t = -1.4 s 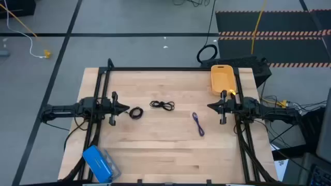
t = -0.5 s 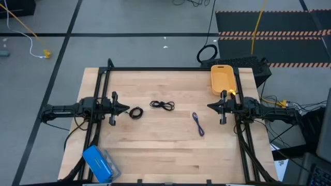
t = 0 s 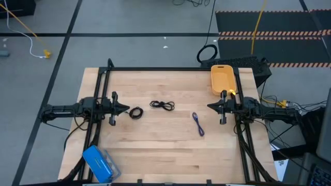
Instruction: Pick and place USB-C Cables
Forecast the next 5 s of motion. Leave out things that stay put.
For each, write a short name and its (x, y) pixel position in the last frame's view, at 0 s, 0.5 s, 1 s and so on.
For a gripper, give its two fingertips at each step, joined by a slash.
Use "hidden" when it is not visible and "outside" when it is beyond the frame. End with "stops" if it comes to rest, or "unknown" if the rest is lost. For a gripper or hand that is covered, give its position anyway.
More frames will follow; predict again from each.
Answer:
robot's left gripper: (130, 108)/(130, 108) (130, 108)/(130, 108) (130, 108)/(130, 108) (130, 107)/(130, 108) (130, 108)/(130, 109) (125, 99)/(125, 99) (121, 86)/(121, 86) (122, 85)/(122, 85) (122, 85)/(122, 85) (124, 88)/(124, 88) (134, 98)/(134, 98)
robot's right gripper: (207, 106)/(207, 106) (207, 106)/(207, 106) (207, 106)/(207, 106) (207, 106)/(207, 106) (207, 106)/(207, 106) (207, 106)/(207, 106) (207, 106)/(207, 106) (213, 99)/(213, 99) (213, 83)/(213, 83) (201, 87)/(201, 87) (194, 90)/(194, 90)

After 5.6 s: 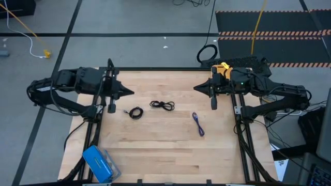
robot's left gripper: (134, 92)/(134, 92) (131, 84)/(131, 84) (137, 97)/(137, 97) (133, 106)/(133, 106) (133, 110)/(133, 111) (135, 113)/(135, 116) (137, 114)/(137, 119) stops
robot's right gripper: (194, 88)/(194, 88) (195, 88)/(195, 88) (193, 92)/(193, 92) (188, 97)/(188, 97) (187, 100)/(187, 100) (187, 102)/(187, 102) stops

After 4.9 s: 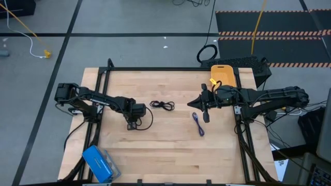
black round coiled cable: hidden hidden (158, 96) (160, 82) (162, 79) (167, 84) (170, 87) (176, 90) (179, 91) stops
robot's left gripper: (136, 116)/(136, 118) (142, 113)/(141, 115) (155, 99)/(155, 101) (161, 84)/(161, 86) (164, 83)/(164, 85) (170, 91)/(170, 93) (171, 92)/(171, 95) (178, 95)/(178, 98) (181, 96)/(181, 98) stops
robot's right gripper: (188, 104)/(188, 104) (188, 105)/(188, 105) (186, 99)/(186, 99) (185, 88)/(185, 88) (181, 87)/(181, 87) (178, 90)/(178, 90) (179, 91)/(179, 89) (179, 92)/(179, 88) (179, 94)/(179, 91) stops

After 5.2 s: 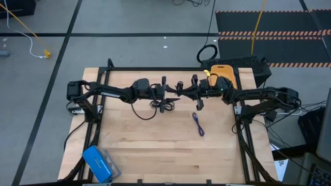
black round coiled cable: (179, 89) (184, 84) (187, 74) (190, 76) hidden hidden hidden (222, 63) (222, 67) (222, 74) (221, 79)
robot's left gripper: (180, 93)/(180, 99) (170, 92)/(169, 99) (161, 91)/(160, 98) stops
robot's right gripper: (180, 91)/(180, 91) (184, 87)/(184, 86) (187, 77)/(187, 77) (190, 79)/(190, 79) (195, 85)/(196, 85) (198, 80)/(198, 80) (206, 71)/(207, 70) (215, 65)/(215, 65) (219, 67)/(219, 67) (217, 76)/(218, 76) (216, 79)/(216, 79)

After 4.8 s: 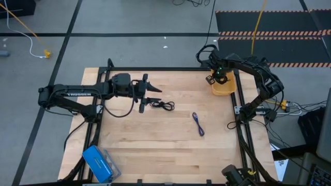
robot's left gripper: (162, 92)/(161, 99) (162, 91)/(161, 99) (162, 91)/(161, 99) (162, 94)/(161, 101) (161, 99)/(161, 107) (159, 107)/(159, 114) (158, 109)/(157, 116) (158, 107)/(157, 114) stops
robot's right gripper: (216, 78)/(216, 78) (216, 80)/(216, 80) (217, 78)/(220, 76) (214, 84)/(217, 81) (205, 96)/(208, 93) (190, 101)/(193, 97) (182, 103)/(184, 98) (181, 111)/(181, 107) (190, 114)/(192, 111) (194, 117)/(195, 115) (195, 123)/(197, 120)

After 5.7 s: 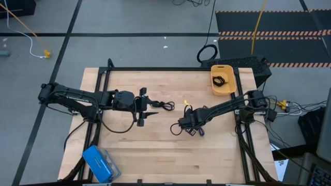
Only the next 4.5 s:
purple bundled cable: (198, 125) (198, 124) (199, 124) (199, 123) (198, 121) (207, 115) (206, 107) (205, 101) (206, 90) (214, 74)
robot's right gripper: (196, 122)/(199, 118) (196, 123)/(199, 120) (198, 123)/(198, 122) (197, 123)/(197, 122) (196, 120)/(197, 120) (206, 113)/(206, 113) (205, 106)/(205, 106) (205, 100)/(205, 100) (206, 90)/(206, 90) (214, 75)/(214, 74)

